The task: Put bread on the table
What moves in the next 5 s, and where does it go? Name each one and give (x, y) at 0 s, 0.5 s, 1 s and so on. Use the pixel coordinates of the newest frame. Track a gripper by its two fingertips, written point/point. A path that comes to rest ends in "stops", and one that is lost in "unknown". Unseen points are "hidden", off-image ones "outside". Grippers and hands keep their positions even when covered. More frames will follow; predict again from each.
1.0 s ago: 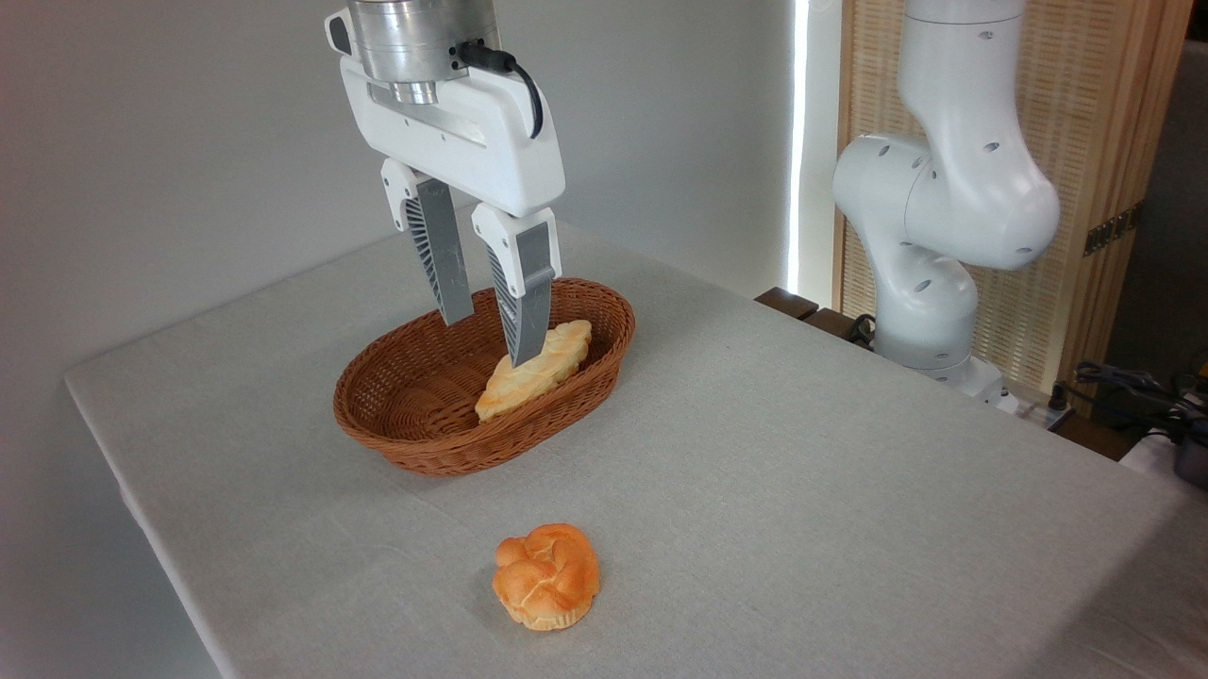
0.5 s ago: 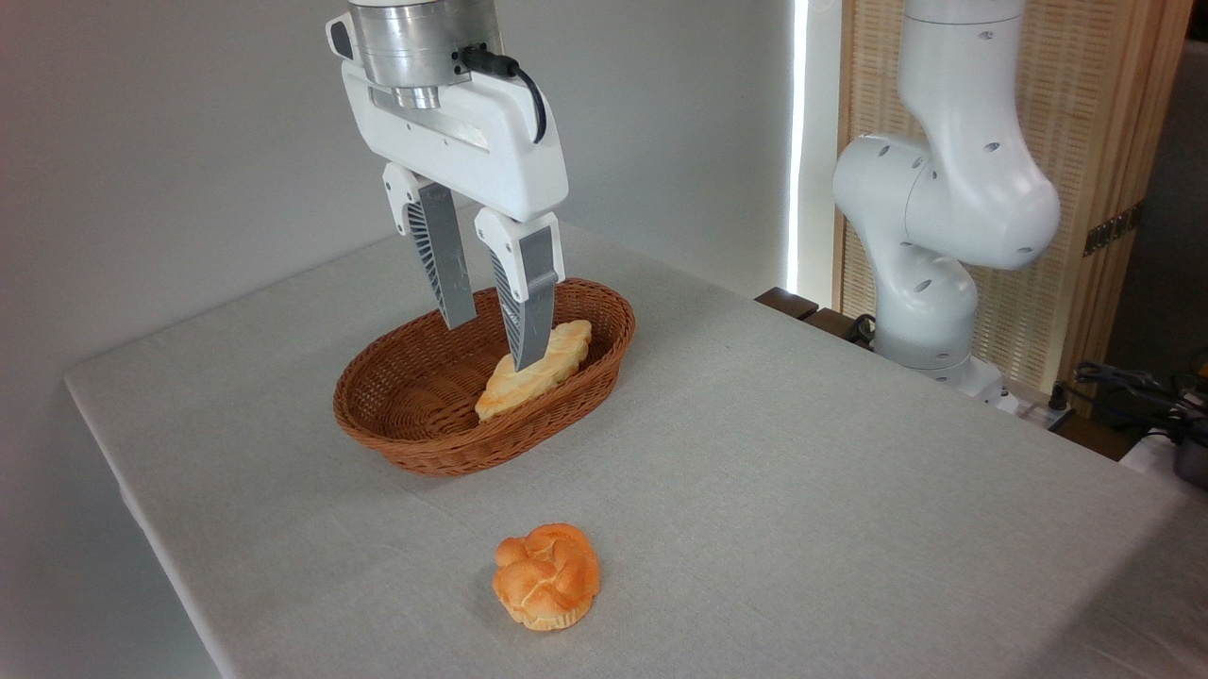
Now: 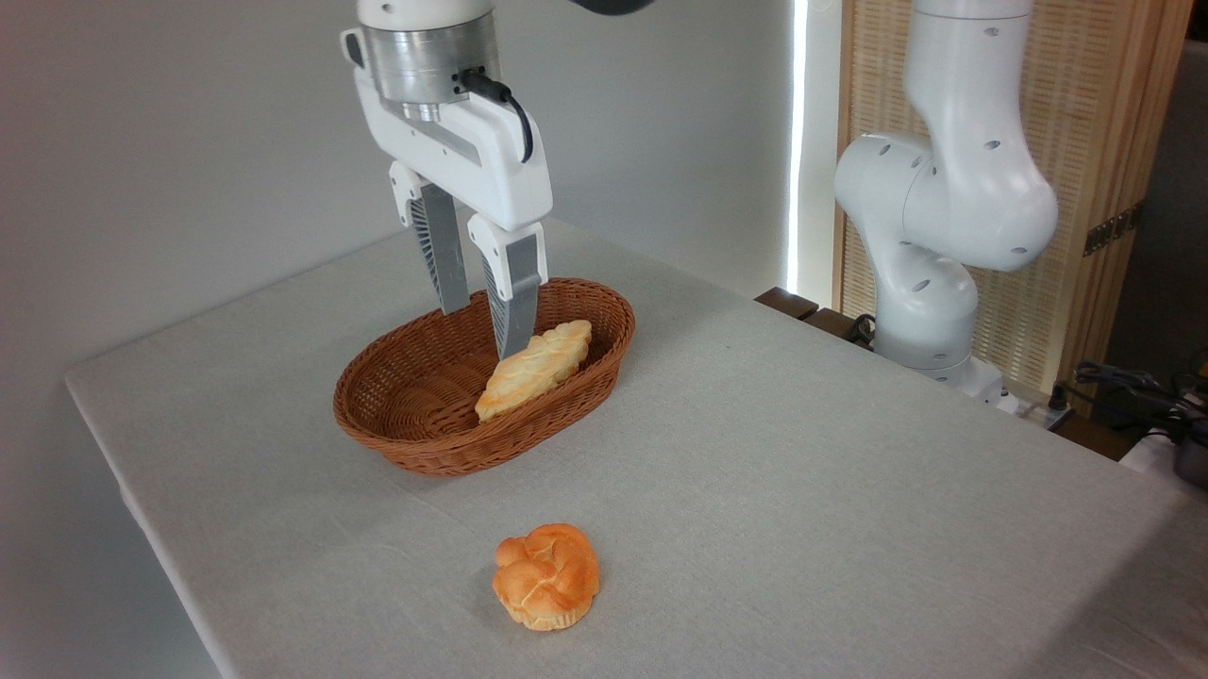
long pale bread: (534, 370) (534, 370) (534, 370) (534, 371) (534, 371) (534, 365) (533, 353) (532, 342) (579, 380) (620, 427) (598, 460)
robot gripper: (455, 307)/(511, 355) (498, 302)/(545, 347) (512, 320)/(560, 365) (508, 342)/(557, 386) (504, 365)/(554, 407) (503, 364)/(551, 402) (504, 349)/(547, 382) (506, 333)/(542, 361) (538, 350)/(584, 382) (566, 362)/(624, 401) (545, 326)/(608, 369)

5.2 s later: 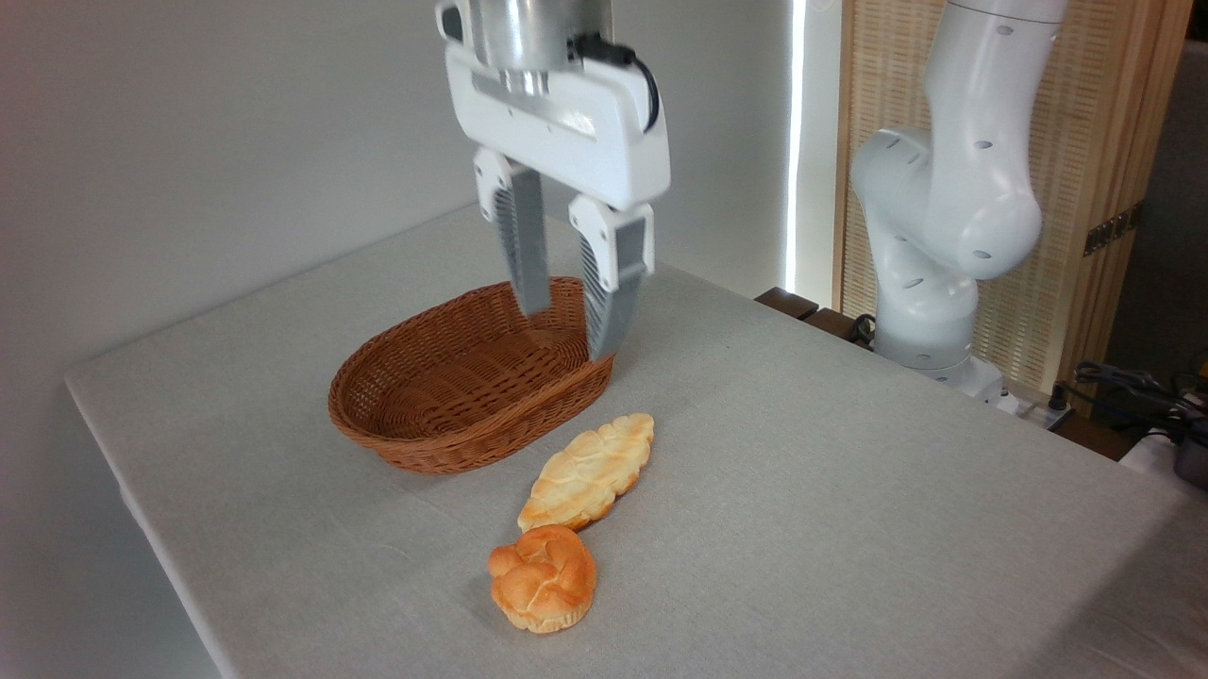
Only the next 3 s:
robot gripper: (536, 311)/(602, 356) (478, 296)/(538, 343) (465, 308)/(525, 355) (467, 314)/(526, 360) stops

